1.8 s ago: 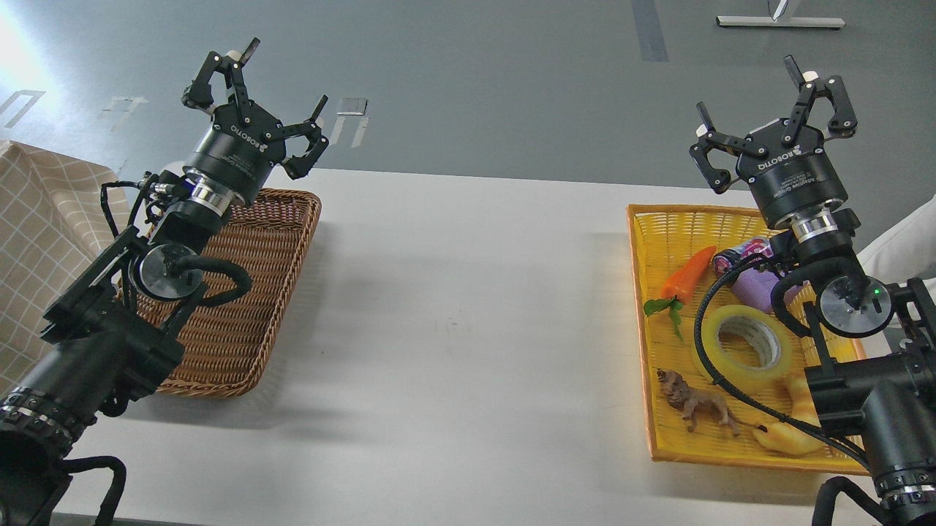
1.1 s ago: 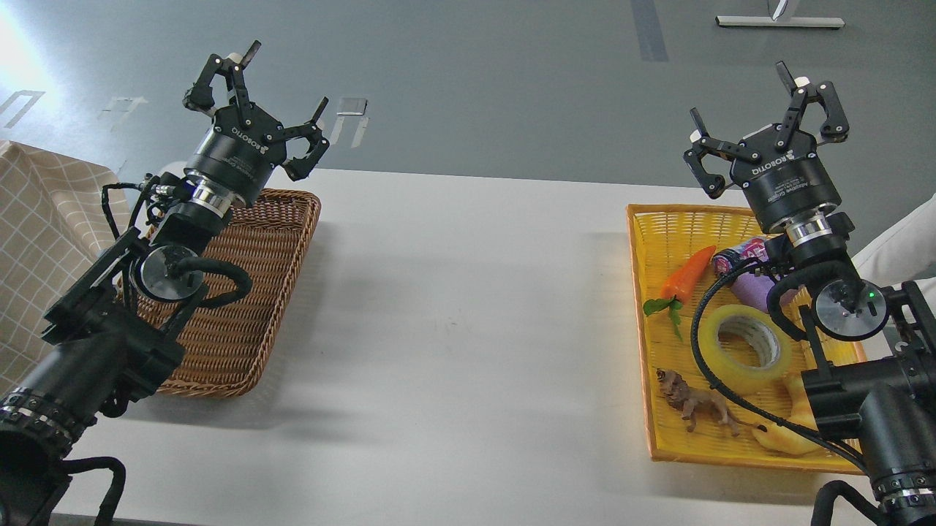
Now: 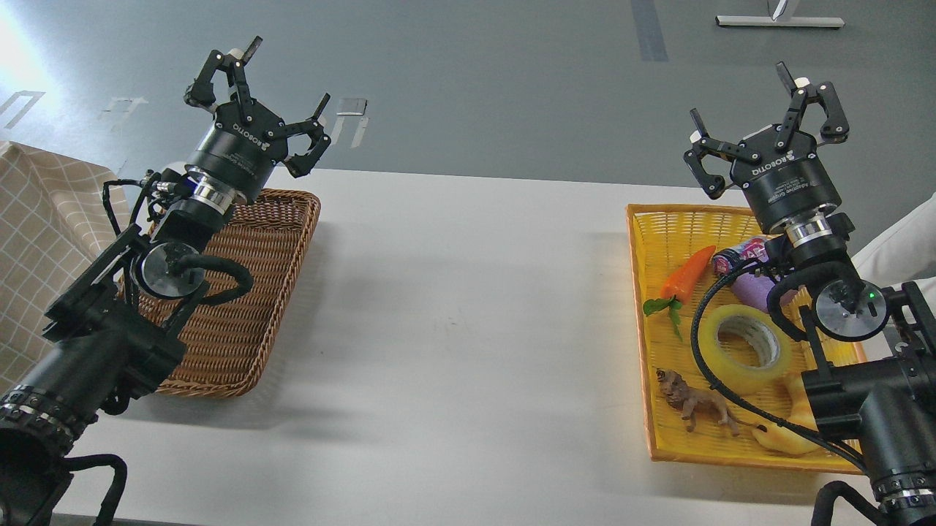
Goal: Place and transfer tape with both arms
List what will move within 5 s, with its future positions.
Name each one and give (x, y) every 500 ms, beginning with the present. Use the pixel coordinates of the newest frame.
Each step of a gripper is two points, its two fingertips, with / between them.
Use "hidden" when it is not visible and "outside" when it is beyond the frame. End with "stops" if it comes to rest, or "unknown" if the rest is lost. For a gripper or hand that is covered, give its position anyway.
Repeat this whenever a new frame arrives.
robot's right gripper: (781, 65)/(701, 107) (783, 64)/(702, 106) (782, 64)/(702, 106) (782, 65)/(702, 107) (783, 64)/(703, 107) (798, 58)/(719, 106) (772, 53)/(706, 114) (767, 60)/(731, 131) (766, 99)/(774, 155) (778, 161)/(810, 201) (770, 236)/(823, 251)

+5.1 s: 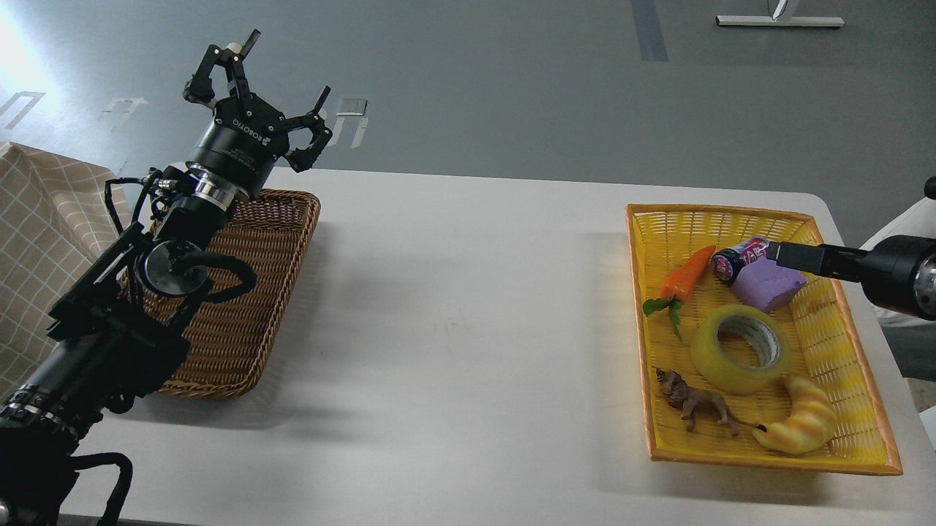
yellow tape roll: (741, 348) (741, 348) (741, 348) (741, 348) (741, 348) (741, 348) (731, 335) (683, 210) (538, 224) (489, 265) (482, 292)
robot's right gripper: (769, 250)/(825, 259) (761, 306)/(817, 303) (752, 326)/(802, 320) (746, 337)/(790, 331) (748, 341)/(788, 335) (751, 342)/(770, 340) (757, 325)/(757, 325) (719, 184)/(719, 184) (548, 205)/(548, 205) (504, 254)/(504, 254) (508, 274)/(508, 274)

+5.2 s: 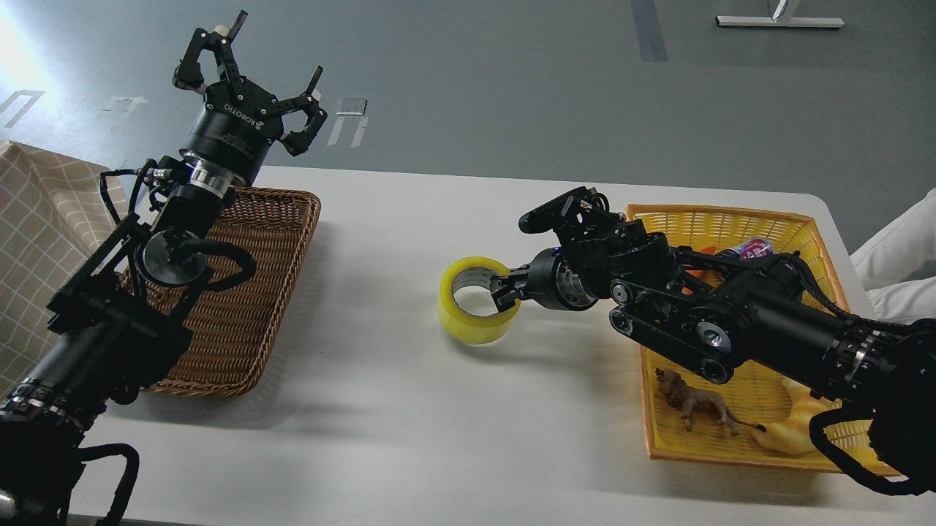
robot's left gripper: (242, 17)/(312, 66) (245, 18)/(315, 66) (246, 18)/(317, 66) (246, 18)/(316, 66) (245, 18)/(315, 66) (247, 26)/(316, 74) (245, 28)/(314, 77) (250, 32)/(317, 80) (249, 33)/(316, 81) (254, 35)/(320, 85) (290, 50)/(343, 106)
robot's right gripper: (499, 283)/(499, 283) (506, 287)/(506, 287) (503, 292)/(508, 290) (488, 300)/(517, 284) (473, 283)/(520, 261) (479, 212)/(530, 192) (575, 95)/(617, 115) outside/(718, 32) outside/(774, 25) (790, 26)/(703, 75) (787, 57)/(701, 101)

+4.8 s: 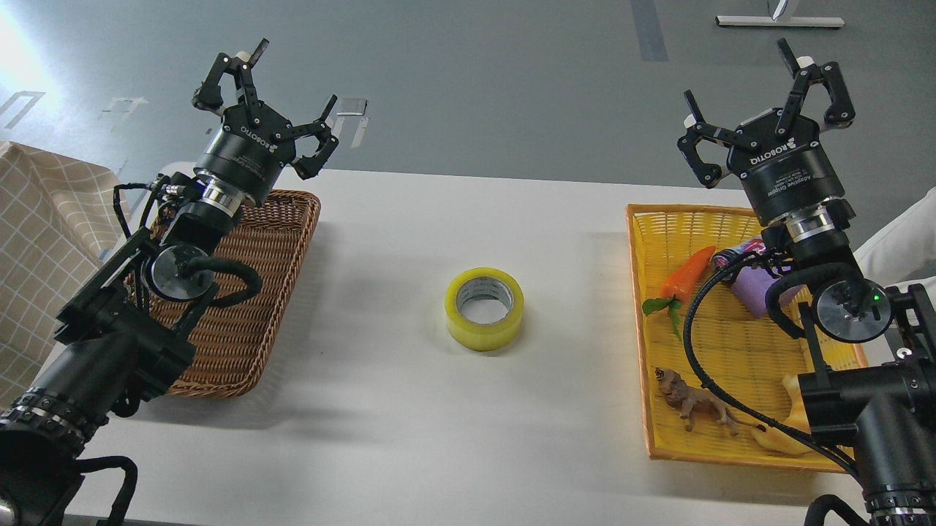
yellow tape roll: (484, 308) (484, 308) (484, 308) (484, 308) (484, 308) (484, 308) (484, 308) (484, 308) (484, 308) (482, 308) (475, 279)
robot's left gripper: (270, 48)/(330, 99) (372, 39)/(388, 98) (443, 99)/(419, 128) (478, 180)/(436, 174) (502, 221)/(458, 205) (488, 251)/(444, 226) (496, 260)/(449, 232) (485, 291)/(443, 263) (481, 297)/(448, 274) (458, 296)/(456, 294) (488, 274)/(488, 274)
robot's right gripper: (785, 45)/(698, 90) (803, 87)/(718, 130) (815, 102)/(728, 142) (811, 113)/(727, 153) (809, 118)/(725, 156) (806, 119)/(723, 158) (805, 123)/(722, 161) (804, 128)/(722, 166) stops

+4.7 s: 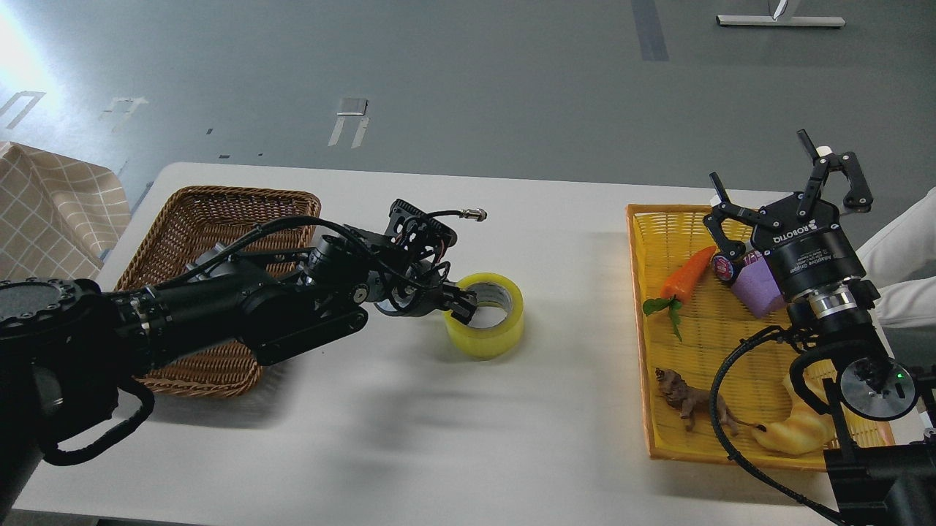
yellow tape roll: (484, 314) (469, 254) (447, 195) (331, 168) (260, 193) (217, 236) (213, 259) (209, 271) (206, 282) stops
robot's left gripper: (470, 295)/(470, 295) (482, 239)/(482, 239) (422, 170)/(422, 170) (307, 148)/(307, 148) (239, 175)/(239, 175) (193, 222)/(193, 222) (190, 258)/(190, 258) (184, 268)/(184, 268) (190, 271)/(177, 268) (199, 271)/(156, 261) (236, 182)/(191, 183)

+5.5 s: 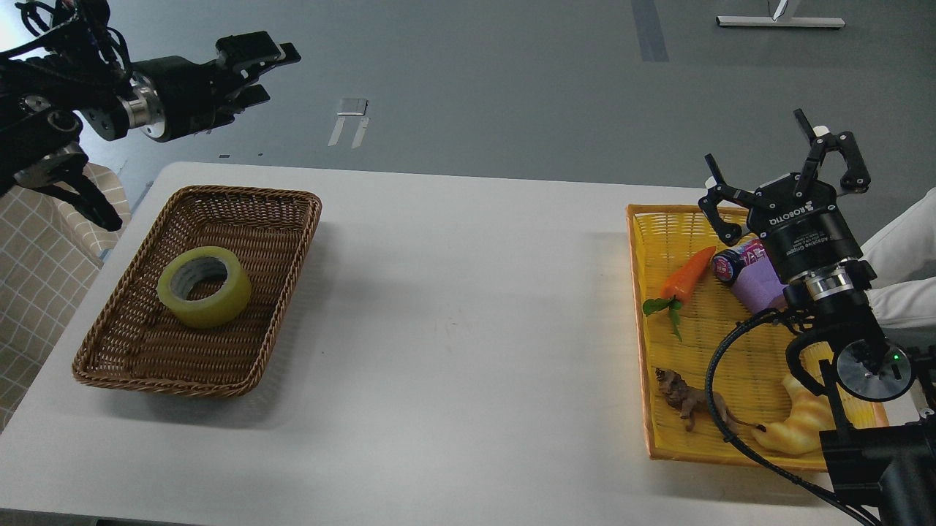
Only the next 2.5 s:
robot's left gripper: (292, 50)/(263, 91) outside/(383, 40) outside/(428, 51) (392, 12)/(436, 83) (375, 30)/(423, 95) unknown
robot's right gripper: (799, 113)/(717, 152) (825, 69)/(738, 116) (825, 45)/(738, 93) (787, 43)/(707, 95) (763, 51)/(685, 101) unknown

